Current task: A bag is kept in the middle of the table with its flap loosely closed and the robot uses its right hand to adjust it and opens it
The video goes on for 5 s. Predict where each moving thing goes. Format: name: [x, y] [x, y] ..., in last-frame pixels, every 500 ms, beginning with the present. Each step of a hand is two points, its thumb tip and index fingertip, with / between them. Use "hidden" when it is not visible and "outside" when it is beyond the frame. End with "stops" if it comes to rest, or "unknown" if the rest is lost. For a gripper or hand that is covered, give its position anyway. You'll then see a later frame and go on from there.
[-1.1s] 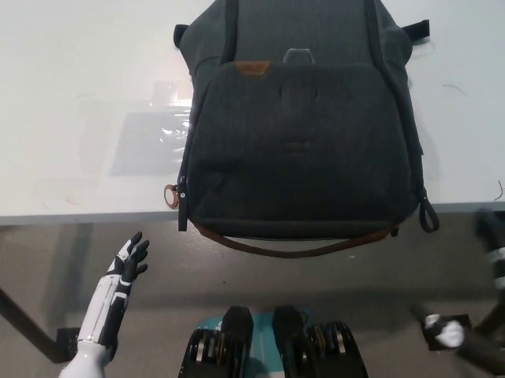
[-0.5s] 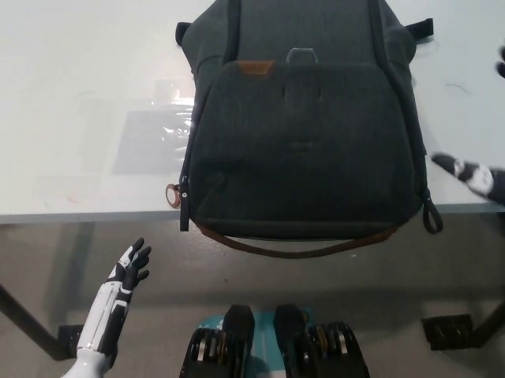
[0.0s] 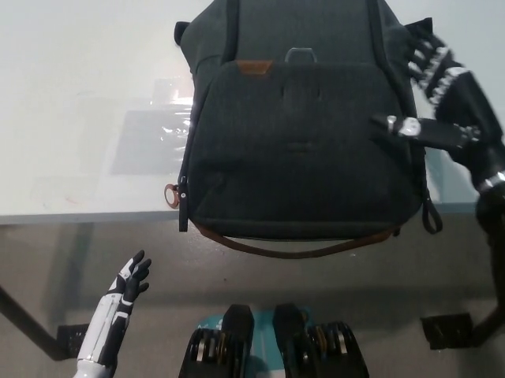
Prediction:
dark gray backpack: [301, 117] [294, 119] [293, 120] [294, 120] [294, 120] [294, 122] [293, 140] [291, 165] [291, 176] [292, 181] [292, 184]
left hand: [132, 279]/[143, 251] [133, 277]/[144, 249] [134, 262]/[145, 234] [136, 251]/[147, 223] [137, 246]/[148, 218] [137, 247]/[149, 219] [139, 243]/[150, 215] [140, 231]/[151, 203] [140, 227]/[151, 199] [138, 237]/[149, 209] [134, 253]/[146, 226]
right hand: [372, 120]/[410, 61] [343, 113]/[369, 50] [332, 131]/[370, 77] [332, 120]/[365, 82] [338, 148]/[366, 111] [338, 215]/[359, 173] [324, 278]/[341, 198] [314, 341]/[333, 226] [324, 366]/[348, 261] [357, 355]/[368, 277] [395, 328]/[385, 287]

